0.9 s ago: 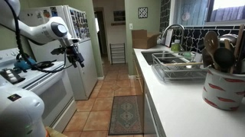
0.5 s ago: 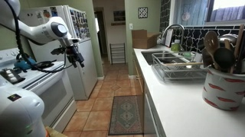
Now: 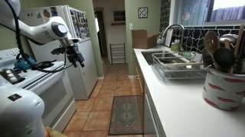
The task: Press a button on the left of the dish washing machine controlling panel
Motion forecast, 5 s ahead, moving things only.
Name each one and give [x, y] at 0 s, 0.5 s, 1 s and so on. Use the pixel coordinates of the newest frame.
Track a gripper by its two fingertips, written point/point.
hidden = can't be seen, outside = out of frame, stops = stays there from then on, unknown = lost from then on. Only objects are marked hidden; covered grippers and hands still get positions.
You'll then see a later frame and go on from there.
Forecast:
gripper: [83, 67]/[77, 67] [97, 66]/[92, 67] [113, 70]/[109, 71] [122, 78]/[118, 79] [132, 84]/[127, 85] [134, 87]/[130, 89] [136, 87]/[131, 89] [141, 91]/[137, 92] [142, 93]/[141, 93] [144, 94]/[144, 94] [145, 94]/[145, 94]

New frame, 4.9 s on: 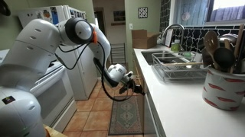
gripper: [144, 94]/[144, 94] [146, 94]/[146, 94] [147, 94]/[147, 94] [147, 94]/[147, 94] [147, 94]/[147, 94] [147, 94]/[147, 94] [147, 94]/[147, 94] [148, 94]/[148, 94] [147, 94]/[147, 94] [144, 96]/[143, 96] [138, 97]/[137, 97]

